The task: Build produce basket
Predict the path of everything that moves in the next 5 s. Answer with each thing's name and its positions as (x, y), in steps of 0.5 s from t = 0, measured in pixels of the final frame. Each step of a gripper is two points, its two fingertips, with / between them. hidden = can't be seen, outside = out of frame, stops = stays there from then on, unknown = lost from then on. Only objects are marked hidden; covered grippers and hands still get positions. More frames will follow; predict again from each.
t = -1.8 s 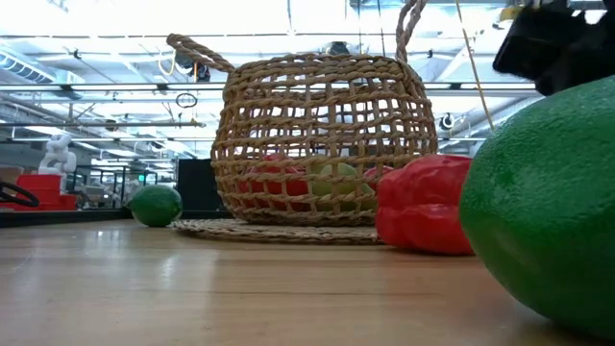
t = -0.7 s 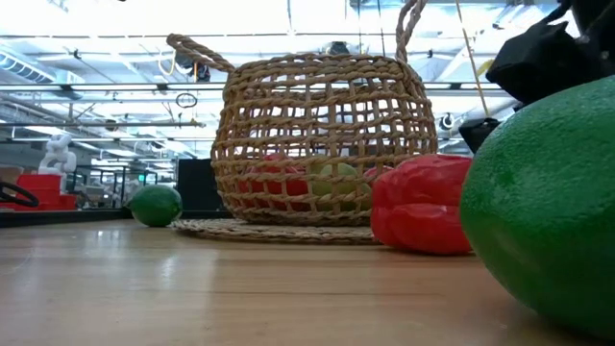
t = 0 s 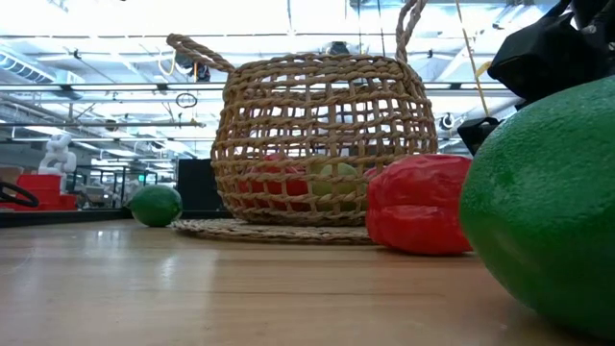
red bell pepper: (427, 205) (411, 181) hidden hidden hidden hidden hidden hidden hidden hidden hidden
right gripper: (463, 194)/(484, 200) (450, 171)/(473, 177) outside outside outside outside outside outside outside outside outside

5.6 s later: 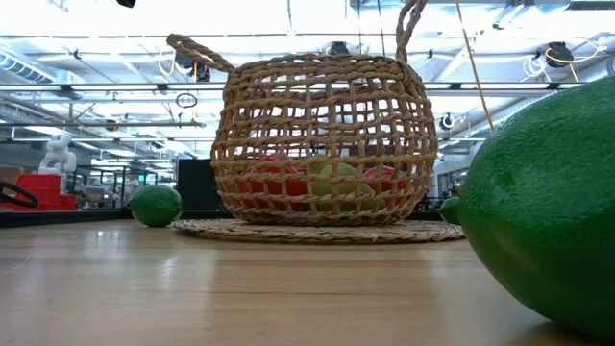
red bell pepper: hidden hidden hidden hidden hidden (326, 49) (333, 98) hidden hidden hidden hidden
right gripper: outside outside outside outside outside (345, 39)/(351, 37) (348, 87)/(360, 86) (351, 71)/(363, 73) (352, 25)/(362, 31) outside outside

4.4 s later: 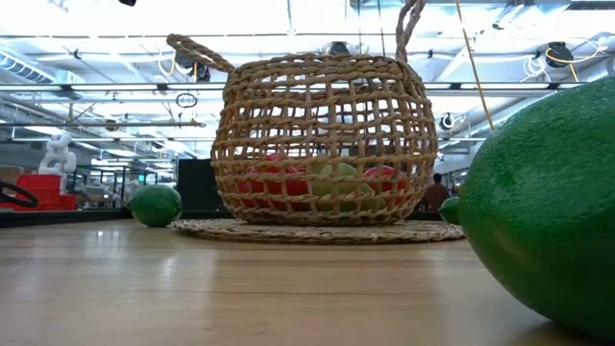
right gripper: outside outside (497, 44)/(504, 50) (509, 62)/(517, 67) outside outside outside outside outside outside outside

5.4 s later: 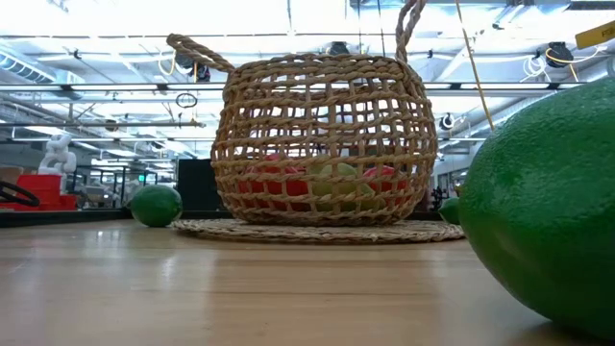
dragon fruit: hidden hidden hidden (607, 58) (591, 15) (557, 8) (547, 10) (537, 12) (528, 13) stops

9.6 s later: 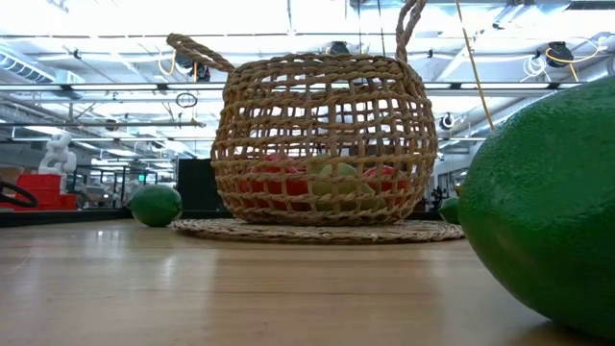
dragon fruit: hidden hidden hidden (362, 2) (343, 28) (312, 71) (303, 94) (304, 102) (316, 134) stops
left gripper: outside outside outside outside outside (328, 65)/(309, 73) (325, 79)/(307, 86) (326, 78)/(304, 87) (336, 73)/(300, 90) outside outside

